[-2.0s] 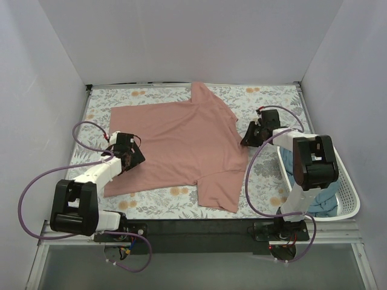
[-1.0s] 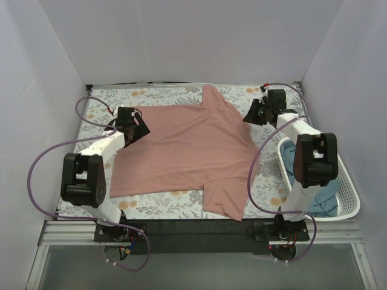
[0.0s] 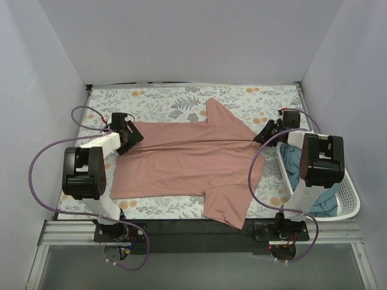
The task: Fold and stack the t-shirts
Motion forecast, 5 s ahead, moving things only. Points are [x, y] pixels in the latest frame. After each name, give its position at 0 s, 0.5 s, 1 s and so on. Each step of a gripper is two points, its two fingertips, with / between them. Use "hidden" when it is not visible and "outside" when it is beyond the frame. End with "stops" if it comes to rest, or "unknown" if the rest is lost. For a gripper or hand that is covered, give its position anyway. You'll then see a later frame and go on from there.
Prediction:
pink t-shirt: [195, 162] [195, 168] [195, 168] [195, 168] [195, 165] [195, 162] [194, 161] [191, 158] [186, 155] stops
robot's left gripper: [127, 151]/[140, 141] [127, 161]/[141, 150] [137, 149]/[153, 142] [139, 147]/[155, 141] [138, 147]/[154, 141] [137, 146]/[153, 140] [142, 133]/[155, 128] [133, 128]/[144, 122] [122, 130]/[133, 123] stops
robot's right gripper: [255, 139]/[257, 141] [242, 133]/[247, 134] [221, 113]/[226, 113] [221, 117]/[221, 117] [244, 97]/[244, 97] [248, 118]/[251, 118] [245, 119]/[249, 119] [245, 129]/[249, 129] [246, 131]/[250, 132] [247, 125]/[251, 126] [221, 121]/[225, 122]

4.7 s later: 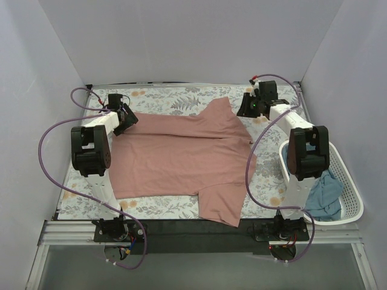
pink t-shirt: [186, 156] [186, 155] [186, 150] [187, 149] [187, 149] [188, 146] [192, 137] [193, 134] stops
robot's left gripper: [123, 132]/[135, 124] [123, 132]/[135, 123] [128, 123]/[140, 113] [128, 122]/[142, 112] [126, 138]/[141, 128] [128, 150]/[143, 140] [133, 133]/[148, 124] [117, 156]/[132, 143] [116, 175]/[129, 162] [113, 175]/[123, 164] [116, 168]/[121, 162]
robot's right gripper: [237, 115]/[241, 115] [223, 119]/[226, 120] [233, 104]/[236, 106] [241, 108]/[245, 109] [239, 131]/[244, 131] [245, 140]/[251, 141] [254, 119]/[260, 120] [252, 141]/[259, 142] [253, 159]/[261, 160] stops

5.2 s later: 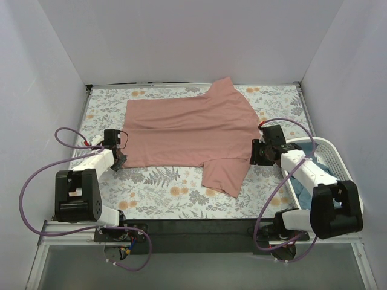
pink t-shirt: [193, 134] [193, 134] [194, 134] [194, 138] [193, 138] [193, 130] [193, 126] stops
robot's left gripper: [118, 167]/[120, 164] [119, 166]/[120, 165] [119, 166]/[120, 165] [113, 169]/[113, 167] [110, 169]/[111, 168] [112, 150]/[113, 149] [117, 147]/[117, 146] [113, 147]/[122, 137] [118, 145]/[134, 133] [126, 158]/[144, 149] [126, 158]/[144, 150]
robot's right gripper: [251, 162]/[258, 162] [248, 158]/[255, 160] [250, 159]/[251, 159] [257, 163]/[257, 163] [257, 164]/[257, 164] [253, 136]/[253, 136] [253, 133]/[253, 133] [252, 135]/[255, 135] [238, 149]/[245, 148] [226, 165]/[233, 164] [227, 146]/[227, 146]

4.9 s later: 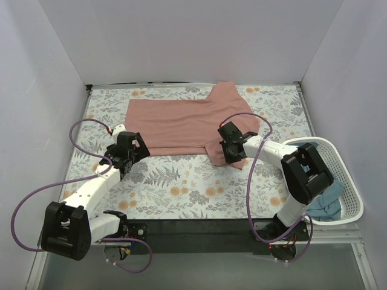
robot's left gripper: [127, 158]/[145, 150] [126, 159]/[143, 150] [126, 160]/[144, 152] [127, 160]/[145, 152] [126, 155]/[142, 145] [137, 153]/[147, 138] [137, 147]/[145, 131] [125, 155]/[133, 140] [116, 149]/[124, 136] [119, 150]/[124, 143] [120, 147]/[122, 145]
robot's right gripper: [230, 161]/[230, 161] [224, 111]/[224, 111] [223, 111]/[227, 111] [239, 124]/[244, 124] [250, 145]/[253, 147] stops

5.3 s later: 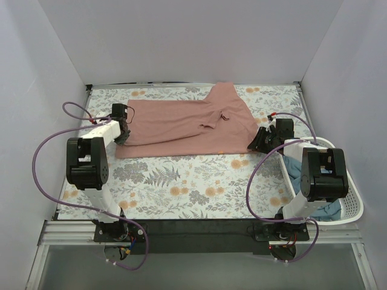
pink t-shirt: [190, 125] [190, 125] [190, 125] [190, 125] [190, 125] [189, 138] [189, 142] stops
robot's left gripper: [121, 143]/[122, 141] [122, 137]/[123, 135] [111, 141]/[118, 132] [123, 143]/[134, 130] [122, 152]/[133, 140] [111, 179]/[122, 166] [120, 162]/[135, 149] [130, 158]/[147, 148] stops
robot's right gripper: [248, 147]/[252, 148] [248, 147]/[252, 148] [248, 147]/[252, 148] [246, 146]/[249, 147] [247, 144]/[250, 145] [254, 162]/[259, 164] [237, 135]/[241, 137] [222, 130]/[225, 133] [223, 130]/[227, 132] [223, 130]/[223, 130] [224, 124]/[226, 126]

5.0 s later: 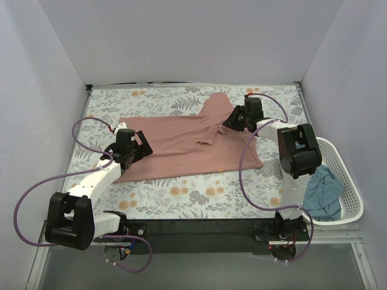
robot's left gripper: [133, 158]/[150, 149] [133, 158]/[150, 149] [133, 158]/[151, 149] [133, 158]/[151, 149] [133, 158]/[150, 149] [123, 167]/[140, 156] [118, 174]/[133, 162] [118, 174]/[133, 161] [117, 174]/[132, 161] [116, 175]/[131, 162] [114, 176]/[129, 162]
robot's right gripper: [223, 124]/[226, 125] [224, 129]/[226, 130] [223, 130]/[223, 130] [217, 112]/[217, 112] [231, 123]/[233, 125] [249, 145]/[253, 146] [251, 149]/[254, 150] [254, 153]/[254, 153] [262, 159]/[262, 159] [265, 166]/[268, 168] [235, 143]/[244, 146]

